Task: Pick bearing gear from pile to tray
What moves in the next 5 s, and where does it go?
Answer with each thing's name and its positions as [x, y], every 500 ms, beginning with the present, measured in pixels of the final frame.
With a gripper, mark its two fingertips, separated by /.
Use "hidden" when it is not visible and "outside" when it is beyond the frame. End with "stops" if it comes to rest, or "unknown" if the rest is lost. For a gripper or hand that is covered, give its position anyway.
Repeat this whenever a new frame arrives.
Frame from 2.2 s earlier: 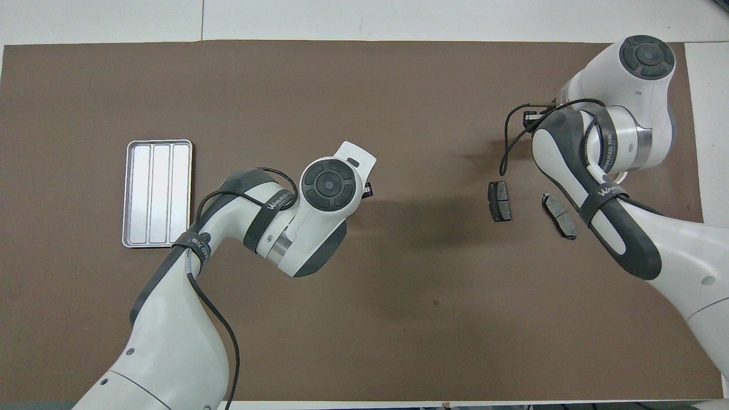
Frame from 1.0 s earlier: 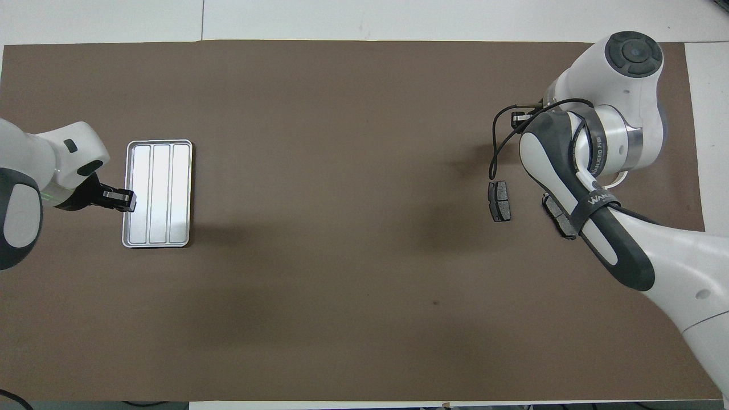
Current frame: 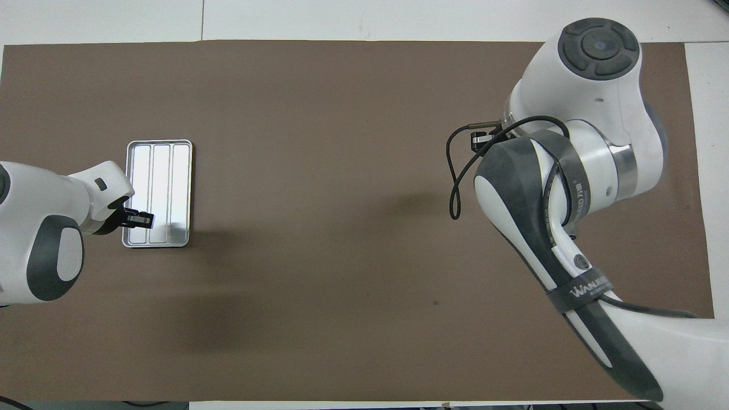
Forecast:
robot's left gripper: [148, 220]/[133, 217] [151, 221]/[136, 219] [155, 220]/[140, 218] [157, 220]/[143, 218] [164, 220]/[149, 218] [167, 220]/[151, 218] [173, 220]/[140, 215] [172, 212]/[131, 210] [190, 204]/[149, 208] [200, 199]/[159, 208] [258, 201]/[218, 211]
robot's right gripper: [505, 156]/[493, 156] [440, 182]/[428, 179] [387, 204]/[376, 201] [373, 215]/[362, 213] [357, 218]/[347, 215] [352, 218]/[342, 216] [352, 217]/[342, 215] [352, 217]/[342, 215] [363, 220]/[334, 211] [373, 209]/[334, 196] [398, 196]/[355, 181]

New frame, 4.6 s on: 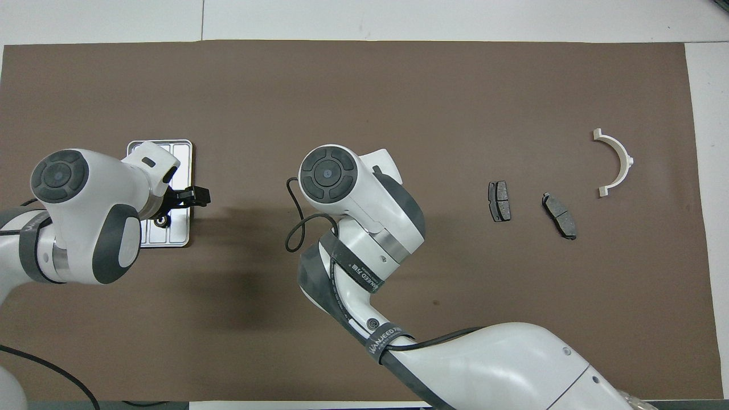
smaller black bearing gear: hidden [344, 222] [344, 222] [344, 222] hidden hidden hidden hidden hidden [188, 175] [139, 190]
robot's left gripper: [201, 199]/[161, 208] [270, 203]/[230, 213] [309, 217]/[269, 229] [347, 221]/[309, 233] [356, 210]/[318, 221] [357, 214]/[323, 224] [351, 217]/[327, 225] [342, 216]/[332, 220] [285, 184]/[276, 189] [170, 187]/[157, 190] [140, 194]/[129, 196]
robot's right gripper: [376, 207]/[336, 194] [406, 192]/[362, 178] [477, 160]/[426, 155] [553, 134]/[498, 137] [590, 125]/[535, 131] [594, 126]/[540, 129] [595, 125]/[540, 129] [620, 121]/[565, 127] [645, 140]/[586, 146] [677, 166]/[613, 170] [685, 190]/[620, 193]

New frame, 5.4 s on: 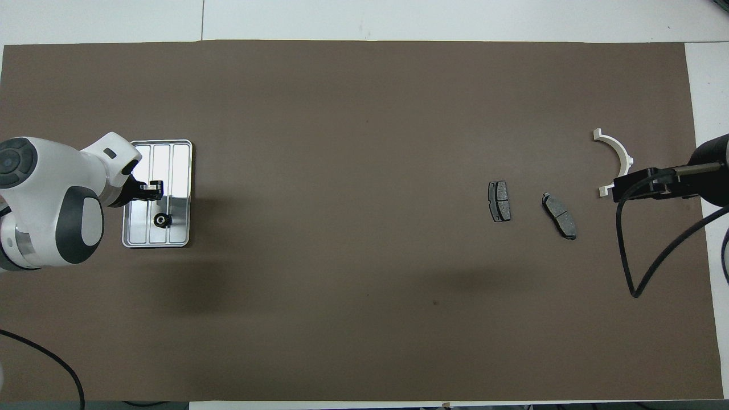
robot's left gripper: [157, 193]/[147, 194] [162, 189]/[152, 190] [164, 186]/[154, 187] [164, 184]/[154, 185] [165, 181]/[155, 182] [165, 177]/[155, 178] [166, 176]/[156, 177] [175, 175]/[150, 177] [167, 178]/[126, 181] [106, 194]/[52, 200] [74, 216]/[14, 223]

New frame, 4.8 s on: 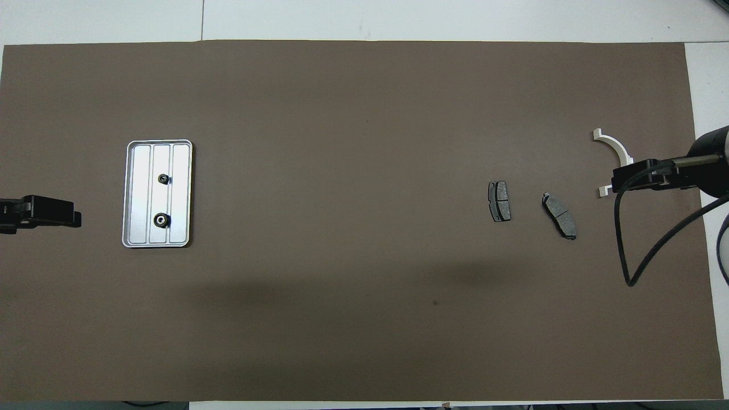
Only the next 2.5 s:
robot's left gripper: [75, 218]/[14, 225] [74, 214]/[15, 221] [70, 210]/[8, 216] [72, 206]/[9, 210] stops

